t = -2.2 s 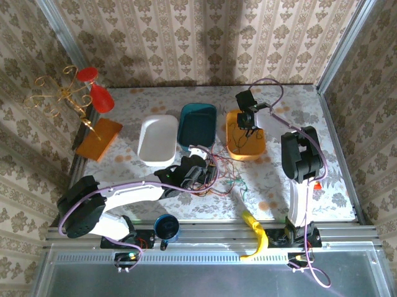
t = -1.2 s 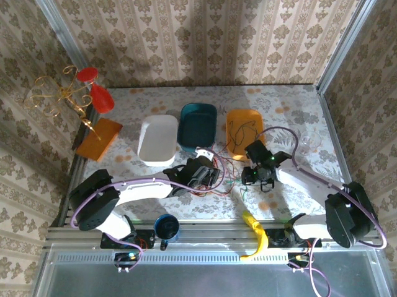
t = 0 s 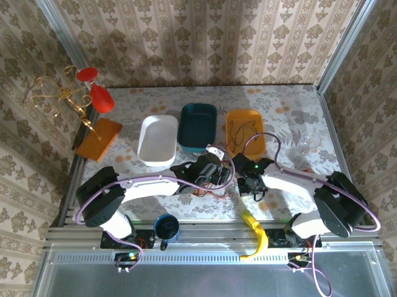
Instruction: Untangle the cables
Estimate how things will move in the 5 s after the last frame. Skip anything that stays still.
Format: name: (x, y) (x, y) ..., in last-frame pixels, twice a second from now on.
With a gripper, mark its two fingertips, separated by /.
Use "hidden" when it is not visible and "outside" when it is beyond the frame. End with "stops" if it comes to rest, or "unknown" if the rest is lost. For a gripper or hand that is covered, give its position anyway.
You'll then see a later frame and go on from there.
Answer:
green cable: (236, 183) (234, 180) (235, 180) (237, 180) (240, 182) (238, 181) (239, 174) (242, 165) (246, 162) (260, 157) (283, 156)
red cable: (218, 177) (216, 178) (216, 179) (217, 180) (217, 180) (217, 180) (219, 178) (222, 170) (223, 165) (221, 165) (223, 173)
red cable: (211, 173) (210, 175) (210, 175) (210, 175) (210, 175) (210, 175) (210, 175) (212, 172) (206, 167) (195, 167) (186, 169)
red cable: (205, 187) (202, 187) (201, 187) (200, 188) (198, 189) (198, 189) (199, 189) (207, 189) (213, 185) (206, 184) (198, 184)
black cable bundle: (203, 178) (203, 178) (205, 178) (207, 179) (204, 179) (204, 179) (204, 179) (208, 178) (205, 177) (196, 177) (188, 177)
left gripper: (228, 170)/(225, 180) (231, 163)/(228, 172) (226, 163)/(224, 170) (218, 165)/(216, 169) (213, 166)/(212, 169) (213, 166)/(212, 169) (213, 165)/(211, 168) (212, 165)/(210, 168) (192, 164)/(192, 167) (175, 165)/(175, 168) (165, 167)/(165, 171)
right gripper: (239, 187)/(241, 194) (240, 183)/(241, 188) (245, 178)/(245, 184) (254, 171)/(254, 179) (251, 172)/(252, 180) (243, 180)/(244, 187) (243, 179)/(243, 182) (254, 168)/(254, 171) (264, 166)/(264, 169) (275, 166)/(276, 169) (290, 164)/(291, 167)

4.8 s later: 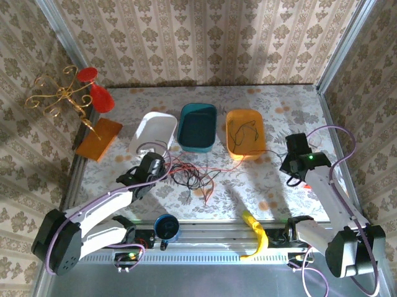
green cable: (270, 153) (303, 161) (251, 130) (247, 131) stops
red cable: (220, 166) (228, 183) (222, 191) (226, 192) (226, 192) (227, 192) (228, 177) (224, 136) (207, 105) (211, 108) (209, 64)
left gripper: (166, 166)/(166, 170) (163, 169)/(163, 172) (172, 167)/(172, 170) (180, 165)/(180, 168) (183, 163)/(183, 166) (185, 160)/(186, 165) (188, 159)/(189, 166) (189, 159)/(190, 167) (183, 162)/(185, 171) (194, 167)/(194, 176) (199, 169)/(198, 178)
right gripper: (282, 166)/(283, 169) (301, 161)/(302, 164) (256, 137)/(255, 140) (245, 129)/(244, 135) (225, 157)/(227, 165) (210, 174)/(213, 180) (215, 160)/(216, 163) (225, 117)/(226, 120) (204, 75)/(205, 78) (201, 86)/(202, 89) (207, 68)/(207, 71)

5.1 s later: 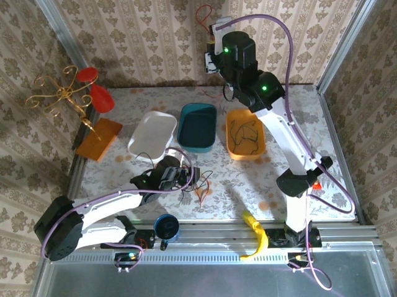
red cable: (208, 53) (204, 114) (207, 133) (202, 110) (198, 113) (198, 118) (197, 122) (197, 124) stops
left gripper: (199, 170)/(198, 179) (184, 166)/(185, 175) (173, 166)/(175, 174) (175, 168)/(176, 175) (175, 168)/(177, 175) (176, 168)/(177, 175) (176, 168)/(177, 175) (177, 166)/(179, 174) (175, 166)/(176, 174) stops
right gripper: (208, 62)/(208, 66) (194, 88)/(195, 92) (200, 123)/(201, 126) (197, 93)/(198, 97) (195, 104)/(195, 107) (201, 114)/(201, 117) (203, 118)/(204, 123) (205, 119)/(205, 129) (211, 127)/(213, 136) (203, 159)/(207, 168) (196, 172)/(199, 180)

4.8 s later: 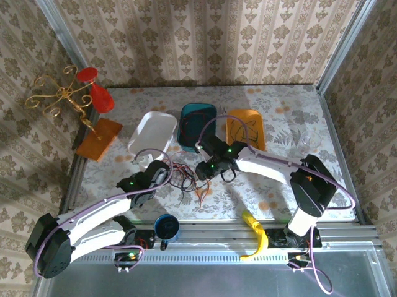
red cable: (185, 171) (187, 171) (189, 169) (192, 165) (201, 143) (205, 128) (201, 122) (201, 123) (215, 116) (212, 119) (223, 118)
left gripper: (170, 168)/(171, 176) (181, 169)/(181, 174) (183, 169)/(183, 173) (184, 168)/(184, 172) (183, 168)/(183, 171) (179, 169)/(179, 172) (179, 169)/(179, 172) (179, 169)/(179, 172) (177, 169)/(177, 172) (179, 168)/(179, 171) (185, 160)/(186, 164)
right gripper: (197, 171)/(200, 179) (194, 174)/(198, 181) (196, 172)/(199, 177) (200, 166)/(202, 169) (219, 142)/(219, 145) (229, 122)/(229, 125) (220, 114)/(221, 117) (219, 122)/(220, 125) (243, 114)/(243, 117) (234, 113)/(235, 116) (249, 115)/(249, 118)

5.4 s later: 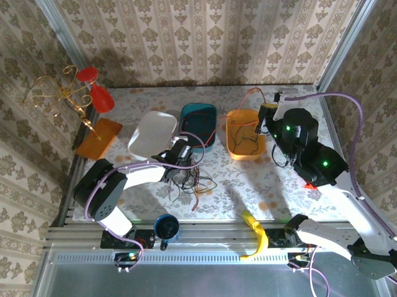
red cable: (231, 118) (249, 113) (270, 114) (266, 114) (269, 113) (277, 112) (299, 126) (306, 123) (257, 100) (210, 112) (201, 119)
red cable: (194, 179) (195, 181) (202, 178) (201, 179) (200, 179) (186, 151) (151, 138) (132, 140) (148, 144) (156, 153) (157, 152)
left gripper: (190, 155)/(191, 159) (189, 155)/(190, 160) (192, 158)/(192, 166) (209, 161)/(207, 171) (213, 163)/(211, 169) (187, 142)/(187, 145) (149, 136)/(150, 139) (131, 141)/(132, 144) (142, 146)/(143, 148) (151, 154)/(152, 157) (151, 153)/(152, 156)
right gripper: (261, 116)/(261, 119) (286, 115)/(285, 118) (294, 114)/(293, 117) (288, 113)/(287, 117) (289, 115)/(287, 118) (301, 122)/(300, 125) (317, 127)/(316, 130) (312, 118)/(311, 121) (268, 98)/(267, 101) (225, 94)/(224, 97) (211, 102)/(210, 105)

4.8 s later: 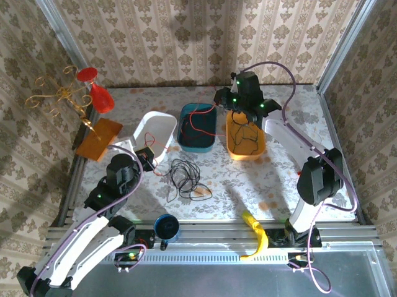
red cable: (205, 118) (195, 121) (197, 124) (198, 127) stops
red cable: (156, 153) (158, 151) (167, 129) (177, 106) (184, 113) (191, 119) (198, 126) stops
left gripper: (151, 154)/(152, 157) (152, 152)/(153, 154) (161, 129)/(162, 131) (170, 106)/(171, 109) (179, 112)/(180, 116) (189, 117)/(189, 124) (198, 123)/(198, 131) (190, 153)/(188, 163) (181, 184)/(178, 194) (184, 187)/(181, 196) (185, 188)/(184, 192)
right gripper: (216, 97)/(216, 100) (203, 108)/(202, 113) (214, 108)/(214, 116) (226, 108)/(226, 119) (231, 116)/(231, 127) (236, 124)/(236, 136) (241, 132)/(241, 144) (230, 143)/(232, 154) (220, 154)/(222, 165) stops

